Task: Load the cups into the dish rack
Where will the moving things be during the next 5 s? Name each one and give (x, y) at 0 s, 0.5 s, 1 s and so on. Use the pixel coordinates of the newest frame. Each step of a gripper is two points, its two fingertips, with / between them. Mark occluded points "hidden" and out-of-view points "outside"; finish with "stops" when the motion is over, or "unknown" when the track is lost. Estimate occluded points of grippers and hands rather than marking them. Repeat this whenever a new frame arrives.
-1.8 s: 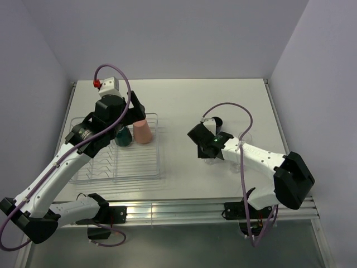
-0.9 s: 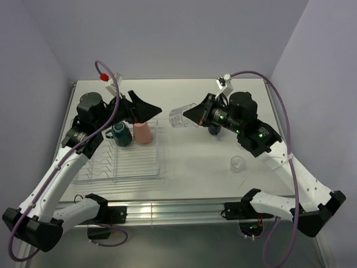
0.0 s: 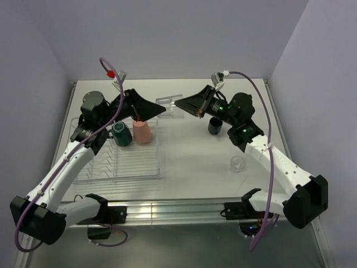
large clear glass: (170, 108) (169, 108) (167, 109) (167, 110) (157, 110) (145, 128) (141, 142) (146, 148) stops
robot's left gripper: (158, 107)/(165, 108) (158, 109)/(166, 111) (162, 111)/(168, 113) (164, 112)/(168, 114) (153, 114)/(161, 114) (128, 137)/(143, 134) (127, 147)/(144, 145) (133, 150)/(149, 150) (136, 150)/(152, 150) (137, 150)/(153, 149) (135, 147)/(155, 146)
robot's right gripper: (175, 102)/(175, 102) (175, 103)/(175, 103) (173, 104)/(173, 104) (174, 105)/(174, 105) (185, 105)/(190, 107) (202, 110)/(213, 114) (208, 114)/(220, 118) (208, 114)/(220, 118) stops

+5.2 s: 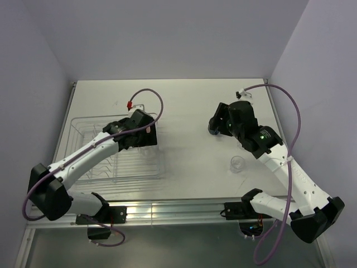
small clear glass: (238, 164) (238, 164) (238, 164) (238, 164) (237, 164) (233, 158) (197, 130) (159, 108) (149, 107) (149, 110) (147, 111)
robot's left gripper: (132, 143)/(153, 141) (126, 130)/(148, 126) (129, 130)/(150, 127) (130, 130)/(151, 127) (130, 131)/(151, 128) (127, 132)/(148, 130) (131, 122)/(148, 121) (147, 113)/(156, 114) (149, 111)/(156, 114) (148, 111)/(153, 113) (147, 113)/(152, 114)
robot's right gripper: (211, 121)/(225, 125) (224, 143)/(238, 147) (226, 158)/(235, 161) (227, 161)/(236, 165) (229, 158)/(237, 162) (230, 157)/(230, 157) (198, 117)/(198, 117) (160, 102)/(160, 102) (154, 103)/(154, 103) (153, 106)/(153, 106) (154, 107)/(154, 107)

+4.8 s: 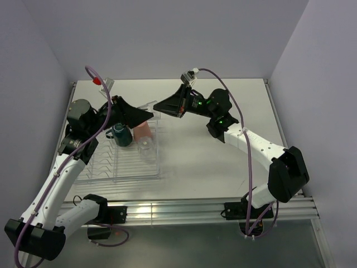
small clear glass: (148, 111) (145, 112) (122, 111) (99, 112) (85, 123) (78, 130) (81, 134) (84, 137) (85, 138) stops
robot's left gripper: (148, 112)/(152, 114) (143, 115)/(149, 115) (116, 106)/(127, 104) (85, 120)/(97, 112) (76, 137)/(86, 127) (76, 140)/(85, 130) (76, 141)/(85, 132) (78, 145)/(86, 136) (81, 146)/(89, 137) (79, 148)/(91, 134) (75, 141)/(87, 126)
robot's right gripper: (154, 106)/(154, 106) (153, 107)/(153, 109) (161, 104)/(166, 108) (173, 107)/(179, 111) (176, 113)/(184, 116) (178, 116)/(186, 119) (178, 116)/(185, 118) (176, 121)/(184, 122) stops

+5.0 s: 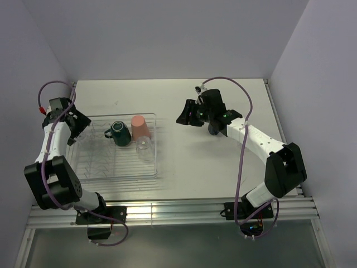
small clear glass: (244, 140) (244, 140) (244, 140) (244, 140) (244, 140) (244, 141) (221, 124) (169, 109) (153, 105) (150, 107) (147, 110)
robot's left gripper: (75, 141)/(87, 126) (75, 130)/(88, 115) (114, 122)/(131, 115) (116, 122)/(132, 116) (116, 122)/(133, 116) (117, 123)/(134, 118) (129, 123)/(143, 119) (145, 116)/(151, 115) (144, 114)/(150, 112) stops
robot's right gripper: (177, 121)/(184, 122) (186, 120)/(194, 122) (220, 118)/(229, 123) (241, 126)/(248, 132) (239, 133)/(245, 139) (241, 136)/(241, 136) (232, 121)/(232, 121) (169, 104)/(169, 104) (158, 99)/(158, 99) (154, 103)/(154, 103) (152, 105)/(152, 105)

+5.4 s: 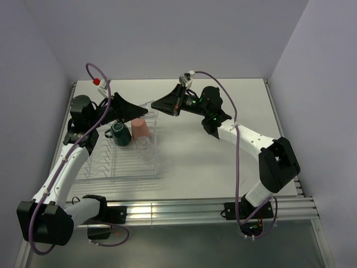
small clear glass: (146, 110) (138, 110) (93, 128) (83, 142) (78, 143) (76, 145) (79, 148) (81, 151) stops
robot's left gripper: (144, 112)/(147, 110) (132, 112)/(138, 110) (87, 133)/(98, 125) (75, 149)/(84, 140) (71, 151)/(79, 141) (69, 153)/(77, 143) (72, 156)/(79, 146) (74, 158)/(81, 148) (75, 158)/(82, 148) (74, 160)/(84, 146) (74, 158)/(84, 144)
robot's right gripper: (151, 105)/(151, 106) (160, 103)/(164, 106) (187, 110)/(194, 112) (191, 116)/(197, 117) (197, 114)/(204, 116) (200, 114)/(206, 116) stops

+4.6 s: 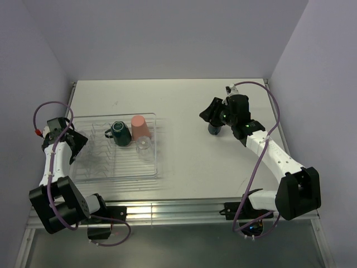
robot's left gripper: (73, 159)/(83, 145) (74, 158)/(84, 144) (73, 154)/(83, 141) (74, 154)/(83, 140) (74, 151)/(83, 138) (74, 151)/(83, 137) (74, 152)/(83, 138) (71, 154)/(81, 139) (71, 143)/(82, 129) (99, 130)/(114, 122) (106, 130)/(120, 123)
robot's right gripper: (200, 114)/(207, 116) (200, 114)/(207, 116) (200, 114)/(207, 116) (200, 115)/(207, 116) (200, 115)/(207, 117) (200, 115)/(206, 117) (199, 116)/(205, 118) (199, 116)/(206, 118) (205, 117)/(212, 120) (207, 117)/(215, 118) (208, 123)/(215, 124)

